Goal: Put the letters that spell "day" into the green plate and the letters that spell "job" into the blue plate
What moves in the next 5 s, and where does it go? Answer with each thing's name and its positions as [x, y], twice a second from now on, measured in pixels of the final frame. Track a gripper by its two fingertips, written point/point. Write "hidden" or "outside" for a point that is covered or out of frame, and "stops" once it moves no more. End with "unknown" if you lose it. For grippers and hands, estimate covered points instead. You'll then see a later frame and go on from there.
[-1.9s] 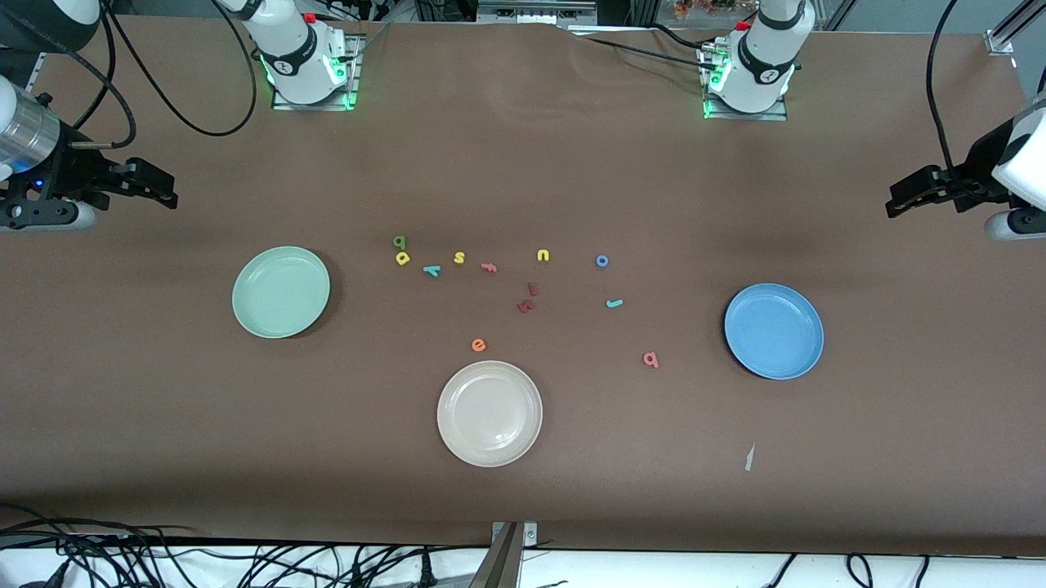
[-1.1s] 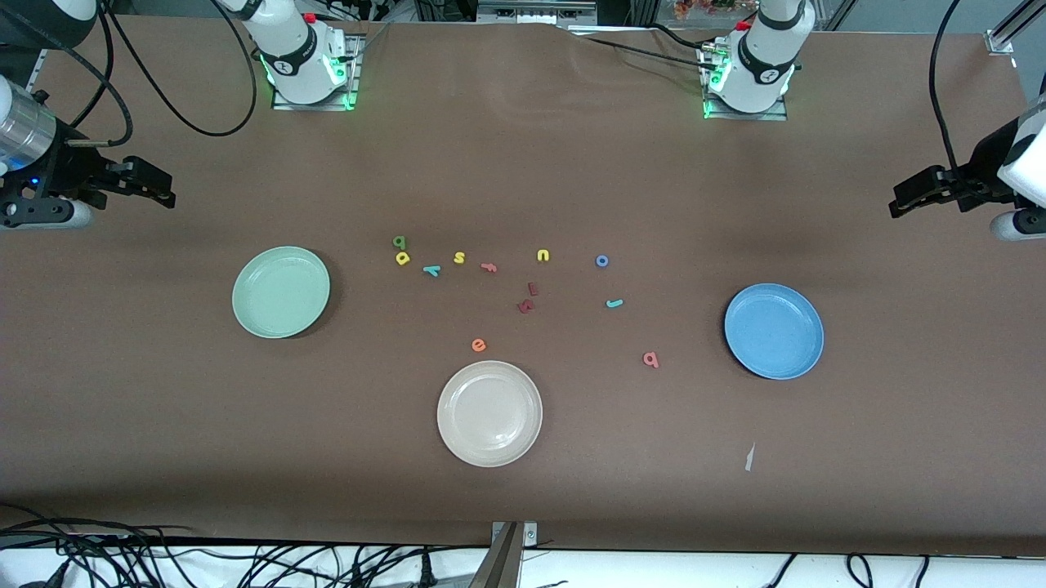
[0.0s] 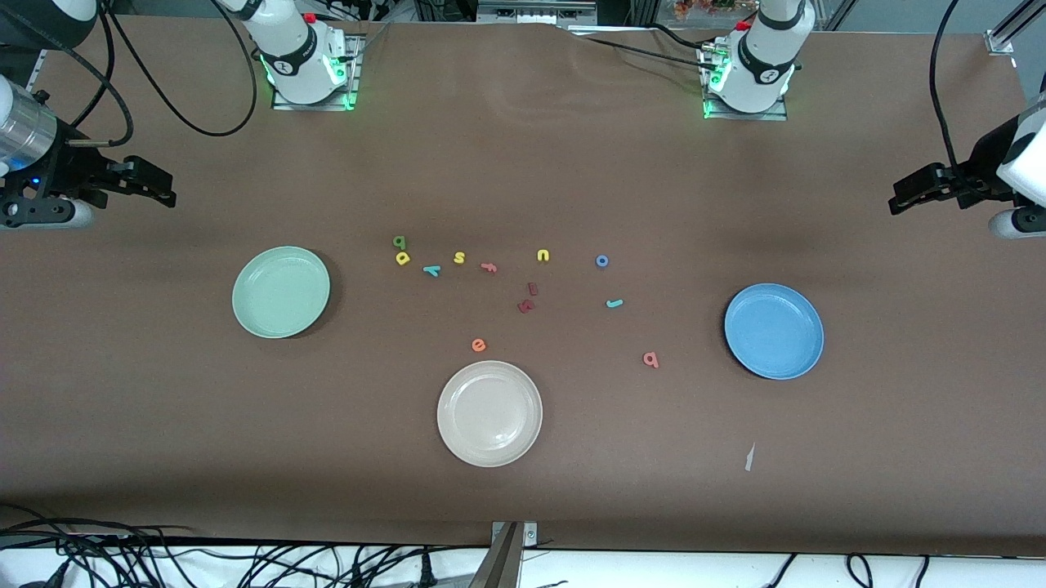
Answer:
robot's left gripper: [893, 208]/[957, 202] [904, 208]/[967, 202] [903, 208]/[967, 202] [903, 208]/[967, 202] [903, 208]/[967, 202] [905, 208]/[969, 201] [910, 207]/[974, 200] [912, 207]/[976, 200] stops

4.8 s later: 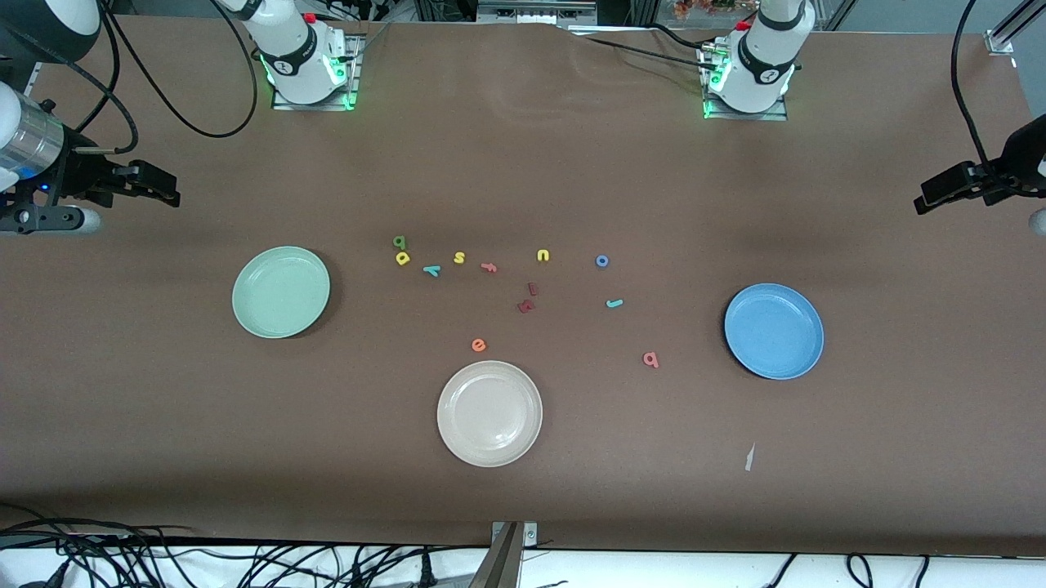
robot's left gripper: [919, 207]/[982, 199] [919, 208]/[983, 199] [919, 208]/[983, 199] [919, 208]/[983, 199] [904, 217]/[966, 210] [779, 278]/[835, 280] [671, 340]/[717, 332] [635, 358]/[678, 349] [635, 359]/[672, 354] [638, 359]/[663, 355] [642, 363]/[654, 361]
robot's right gripper: [116, 202]/[176, 202] [118, 205]/[179, 204] [119, 205]/[179, 204] [143, 214]/[201, 216] [181, 232]/[234, 236] [201, 240]/[252, 251] [271, 261]/[314, 278] [342, 253]/[380, 269] [377, 250]/[414, 266] [382, 253]/[417, 269] [388, 256]/[419, 269]

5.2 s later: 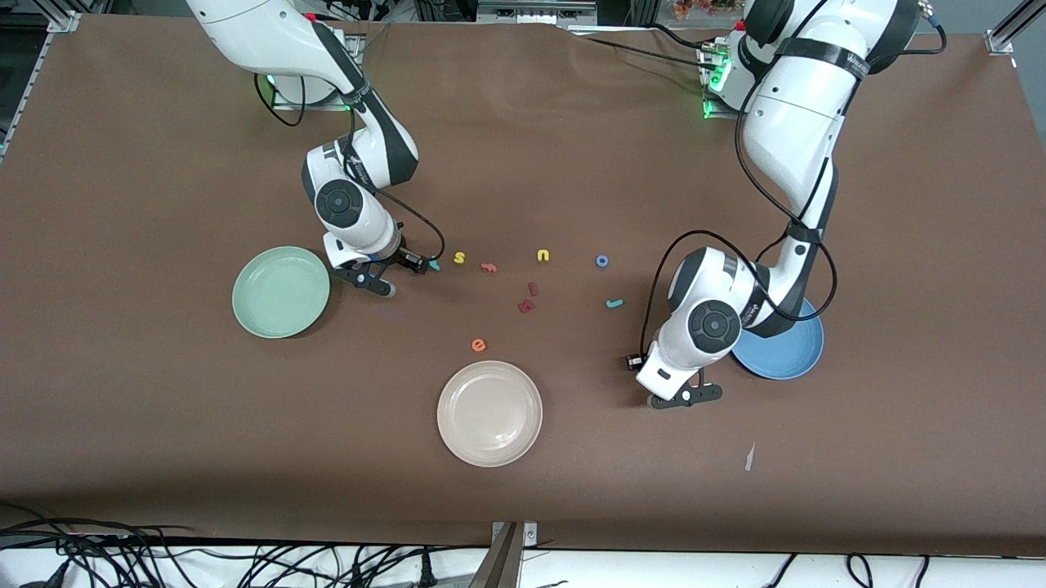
robot's left gripper: [644, 365]/[656, 363] [729, 349]/[743, 349] [757, 327]/[770, 327] [728, 317]/[767, 317] [618, 306]/[662, 300] [593, 311]/[633, 303] [592, 305]/[627, 297] [596, 305]/[627, 298] [599, 304]/[622, 299] [602, 304]/[618, 300] [626, 307]/[642, 304]
robot's right gripper: [392, 258]/[417, 269] [398, 261]/[412, 267] [397, 264]/[407, 269] [340, 276]/[351, 283] [273, 281]/[287, 289] [282, 269]/[317, 292] [353, 258]/[377, 291] [395, 248]/[409, 285] [416, 243]/[429, 279] [425, 243]/[438, 278] [428, 249]/[439, 279]

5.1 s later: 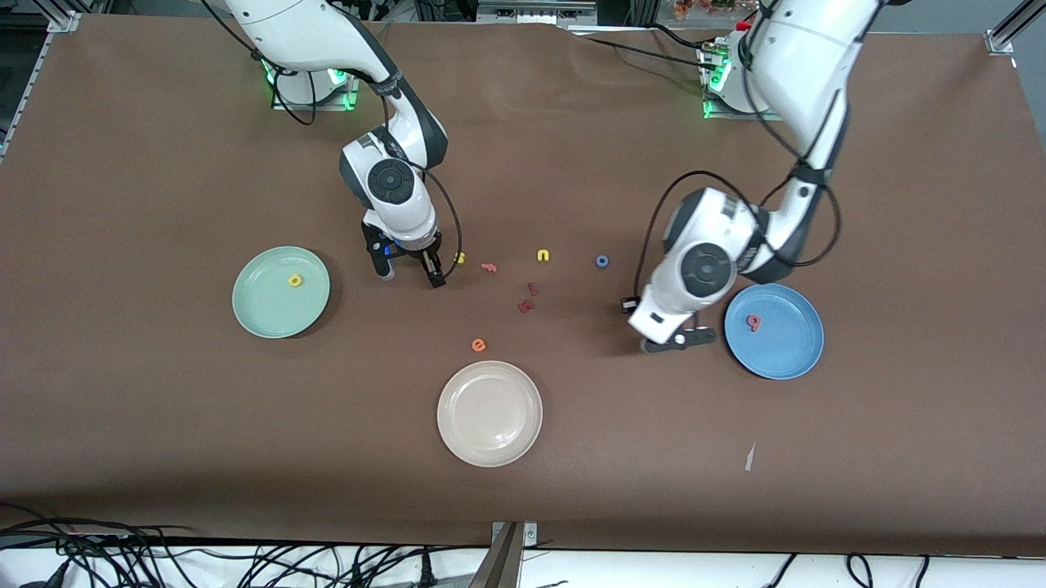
robot's left gripper: [640, 308]/[657, 305] [750, 320]/[768, 320] [754, 320]/[789, 323] [665, 306]/[709, 306] [610, 273]/[651, 267] [591, 261]/[629, 254] [591, 258]/[617, 253] [591, 257]/[609, 254] [593, 260]/[604, 258] [658, 292]/[670, 291] [748, 302]/[761, 304]
robot's right gripper: [429, 250]/[439, 279] [433, 259]/[438, 274] [428, 262]/[434, 277] [367, 277]/[372, 294] [281, 275]/[291, 291] [302, 252]/[325, 285] [366, 235]/[384, 271] [390, 216]/[405, 250] [391, 219]/[405, 252] [397, 233]/[404, 248] [390, 235]/[396, 249]

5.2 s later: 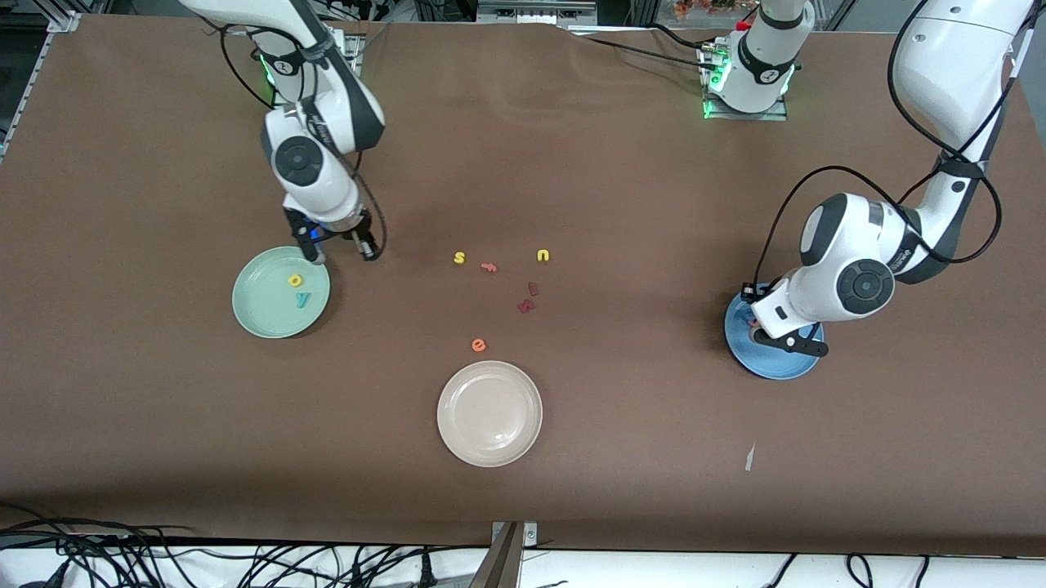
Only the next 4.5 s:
robot's left gripper: [751, 299]/[769, 303] [783, 296]/[832, 304] [816, 285]/[869, 289] [905, 250]/[965, 246] [885, 201]/[954, 201] [897, 205]/[966, 205] [907, 207]/[976, 207] stops
robot's right gripper: [370, 238]/[377, 252] [297, 246]/[307, 260] [281, 245]/[301, 279] [201, 255]/[232, 289] [152, 218]/[198, 238] [112, 183]/[167, 199] [86, 204]/[141, 222] [95, 197]/[153, 214] [104, 200]/[167, 203] [112, 200]/[175, 202]

